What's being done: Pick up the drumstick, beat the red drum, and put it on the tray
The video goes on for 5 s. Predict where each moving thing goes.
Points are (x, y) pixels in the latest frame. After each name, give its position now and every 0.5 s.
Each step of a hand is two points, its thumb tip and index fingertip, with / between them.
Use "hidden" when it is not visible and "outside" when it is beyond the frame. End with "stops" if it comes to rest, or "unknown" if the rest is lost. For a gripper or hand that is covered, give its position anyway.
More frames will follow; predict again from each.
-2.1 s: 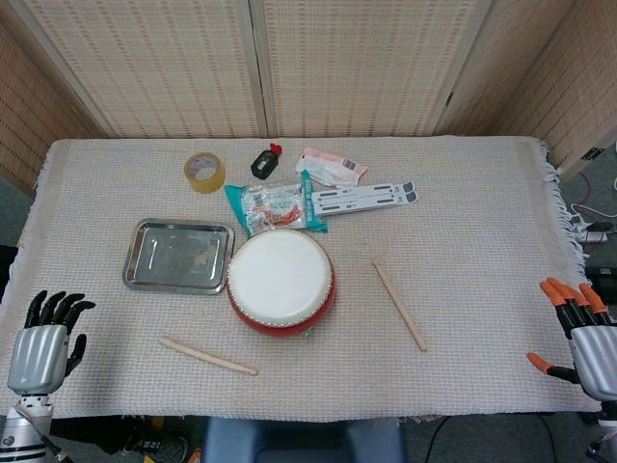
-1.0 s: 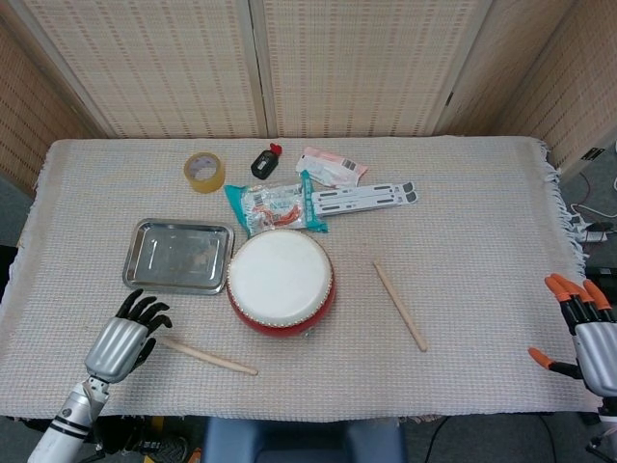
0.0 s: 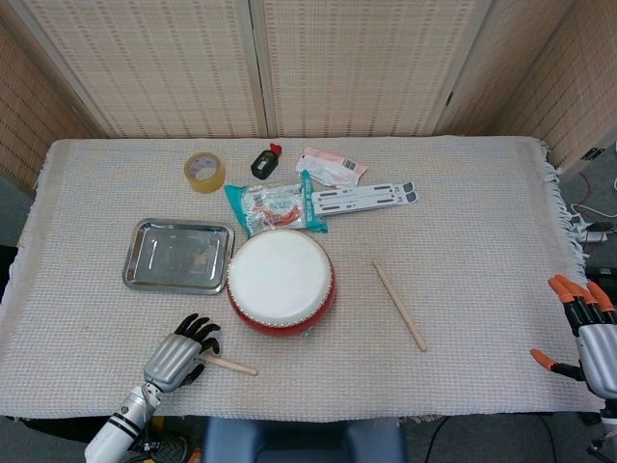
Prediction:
wooden drumstick: (208, 357) (208, 357) (208, 357) (213, 359) (189, 340) (164, 323) (159, 316) (151, 314) (141, 316) (143, 319) (145, 319)
left robot hand: (202, 366)/(217, 352) (205, 365)/(218, 355) (204, 362)/(217, 354) (204, 356)/(214, 351) (186, 347)/(192, 330) (164, 330)/(170, 315) (159, 324)/(161, 309) (155, 321)/(155, 303) (155, 321)/(153, 302) (163, 323)/(157, 308) (171, 329)/(159, 311)

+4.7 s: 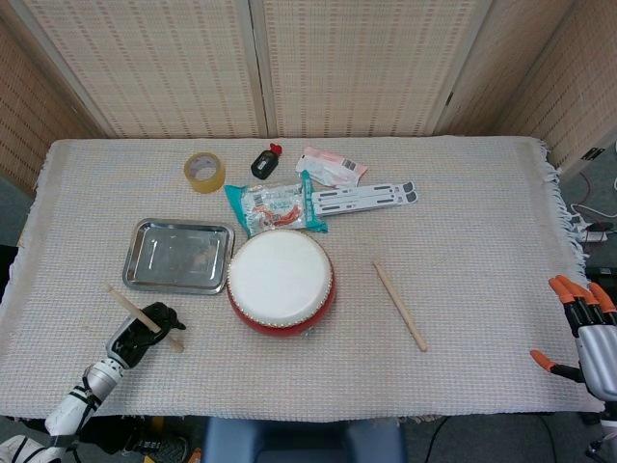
wooden drumstick: (145, 319) (145, 319) (147, 320) (148, 324) (148, 332) (150, 338) (162, 324) (161, 316) (162, 303) (205, 272) (218, 265)
left robot hand: (169, 325)/(159, 312) (172, 331)/(160, 310) (176, 334)/(161, 314) (180, 340)/(164, 322) (188, 350)/(168, 332) (196, 358)/(174, 341) (195, 346)/(176, 338) (187, 335)/(172, 332) (171, 309)/(158, 309) (185, 276)/(183, 267) (209, 269)/(204, 262)
right robot hand: (531, 352)/(550, 280) (531, 351)/(549, 280) (531, 351)/(549, 280) (530, 351)/(548, 280) (529, 351)/(548, 280) (529, 351)/(548, 280) (529, 352)/(548, 280) (529, 351)/(549, 280) (529, 340)/(550, 268) (525, 338)/(543, 266) (527, 337)/(544, 265)

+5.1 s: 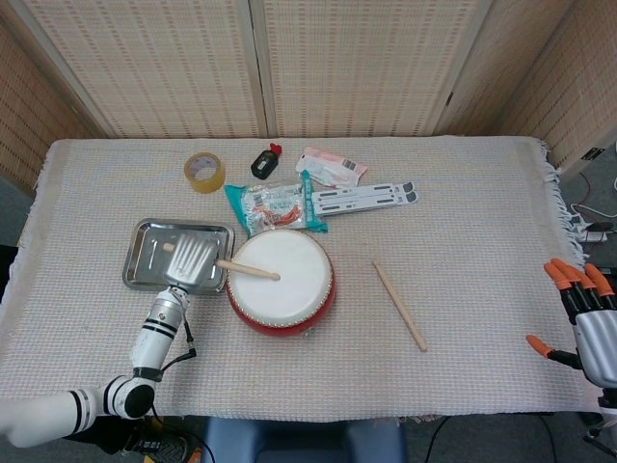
right robot hand: (527, 337)/(545, 264) (529, 337)/(548, 266) (529, 339)/(546, 268) (522, 347)/(532, 275) stops

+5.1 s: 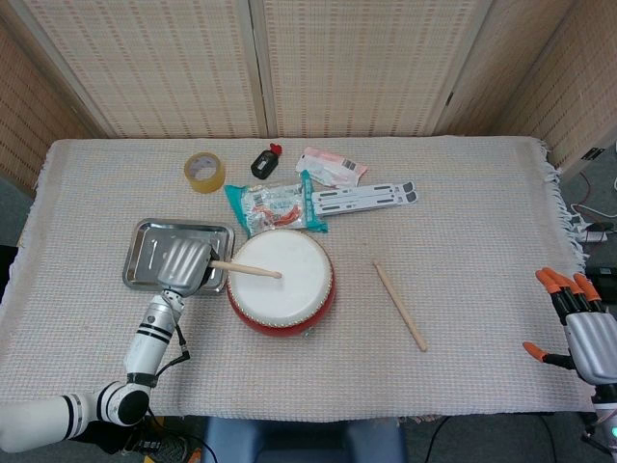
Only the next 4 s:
wooden drumstick: (222, 265) (212, 255) (182, 237) (188, 244) (194, 250) (187, 256) stops
left robot hand: (211, 268)/(206, 261) (201, 258)/(197, 251) (172, 244)/(168, 237) (176, 250)/(175, 240) (180, 254)/(186, 235) (176, 258)/(187, 220) (167, 261)/(177, 216) (148, 260)/(157, 208) (131, 254)/(133, 200)

